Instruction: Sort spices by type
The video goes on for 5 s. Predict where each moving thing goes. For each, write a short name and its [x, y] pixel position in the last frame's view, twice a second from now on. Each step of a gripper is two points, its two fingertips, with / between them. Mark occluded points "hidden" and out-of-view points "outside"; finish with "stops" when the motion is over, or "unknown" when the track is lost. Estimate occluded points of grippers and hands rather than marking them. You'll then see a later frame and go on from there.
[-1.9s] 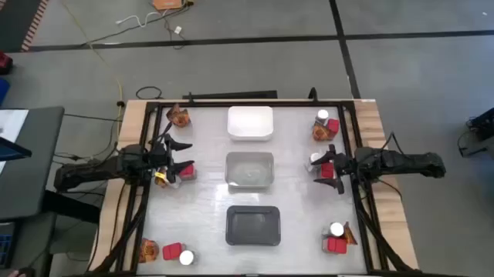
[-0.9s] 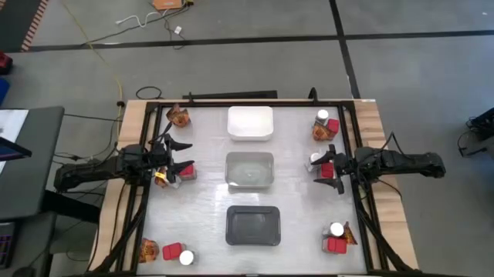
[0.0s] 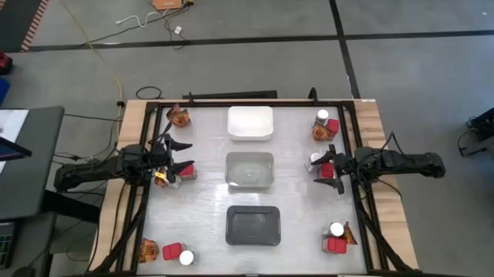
red-lidded spice jar: [188, 172] [188, 172] [188, 172] [188, 172] [188, 172] [188, 172] [188, 170] [196, 160] [221, 137] [239, 119] [241, 117]
robot's left gripper: [194, 148]/[196, 163] [193, 145]/[195, 158] [204, 144]/[207, 158] [200, 157]/[203, 171] [188, 163]/[188, 177] [184, 167]/[183, 178] [184, 168]/[184, 177] [190, 157]/[191, 167] [215, 131]/[218, 141] [237, 109]/[237, 119] [242, 105]/[240, 115]

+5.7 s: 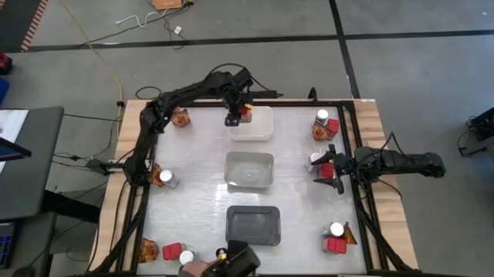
robot's left gripper: [241, 110]/[240, 119] [240, 113]/[239, 121] [243, 110]/[242, 119] [242, 111]/[242, 119] [239, 111]/[239, 119] [239, 112]/[239, 120] [238, 112]/[238, 121] [237, 111]/[237, 121] [237, 109]/[237, 120] [239, 100]/[242, 112] [232, 105]/[235, 116]

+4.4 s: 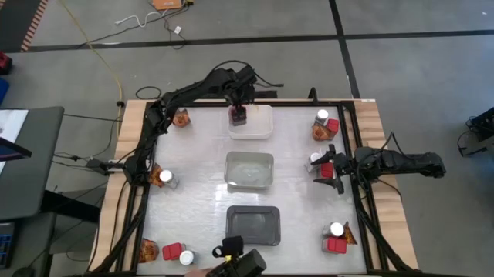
orange spice packet: [322, 132] [322, 132] [322, 132] [322, 132] [322, 132] [322, 132] [322, 132] [322, 132] [322, 132] [320, 129] [314, 124]
robot's left gripper: [240, 101]/[242, 112] [232, 104]/[235, 115] [232, 111]/[236, 123] [211, 141]/[217, 153] [204, 155]/[207, 168] stops
robot's right gripper: [313, 180]/[310, 164] [313, 180]/[310, 164] [313, 180]/[310, 163] [311, 176]/[310, 160] [313, 152]/[314, 136] [306, 119]/[318, 112] [319, 126]/[332, 119] [321, 129]/[332, 121] [318, 134]/[326, 127] [320, 129]/[320, 129] [317, 120]/[317, 120]

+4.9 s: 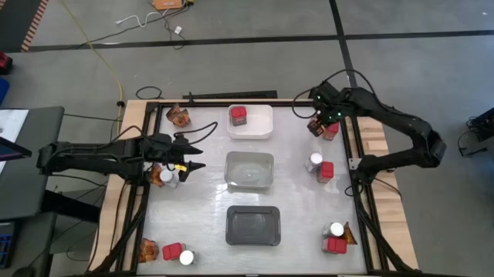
orange spice packet: [317, 125] [296, 122] [272, 150] [260, 165] stops
robot's right gripper: [318, 121]/[319, 121] [296, 121]/[296, 120] [267, 150]/[267, 150] [262, 162]/[262, 162] [262, 161]/[262, 159] [263, 161]/[263, 159] [263, 159]/[264, 155] [267, 150]/[270, 142] [282, 153]/[288, 144] [291, 176]/[299, 167] [308, 176]/[316, 168]

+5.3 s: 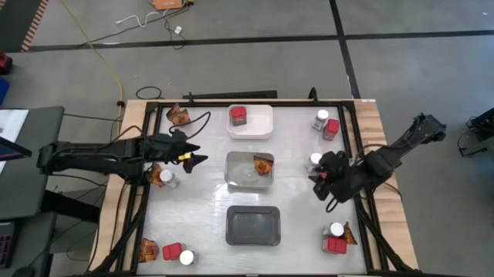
robot's left gripper: [201, 148]/[208, 156] [196, 151]/[209, 157] [179, 163]/[195, 164] [180, 162]/[196, 165] [180, 160]/[196, 164] [180, 159]/[196, 164] [181, 159]/[196, 165] [181, 157]/[195, 165] [186, 159]/[200, 167] [188, 160]/[203, 167] [189, 160]/[204, 166]
robot's right gripper: [308, 178]/[314, 169] [313, 176]/[317, 167] [314, 176]/[317, 167] [314, 176]/[317, 168] [313, 171]/[319, 163] [312, 170]/[321, 161] [311, 185]/[321, 179] [306, 205]/[315, 193] [331, 232]/[336, 215] [332, 236]/[338, 220] [332, 240]/[339, 225]

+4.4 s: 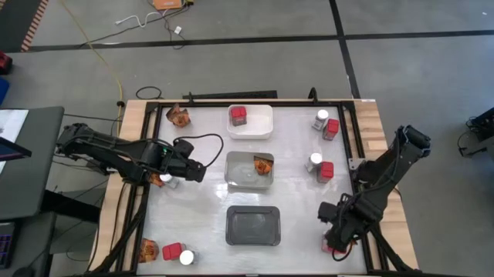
white-capped spice bottle: [333, 230] [333, 230] [333, 230] [333, 230] [332, 224] [322, 217] [290, 216] [262, 225] hidden hidden hidden
robot's left gripper: [188, 160]/[202, 167] [189, 160]/[203, 166] [192, 162]/[206, 168] [192, 162]/[207, 168] [192, 162]/[207, 169] [195, 165]/[207, 176] [187, 175]/[195, 190] [182, 183]/[187, 199] [181, 186]/[185, 203] stops
robot's right gripper: [334, 236]/[339, 219] [333, 238]/[340, 222] [335, 237]/[341, 221] [333, 238]/[338, 225] [334, 234]/[338, 223] [328, 217]/[333, 206] [293, 218]/[298, 206] [267, 230]/[268, 217] [265, 228]/[266, 215] stops

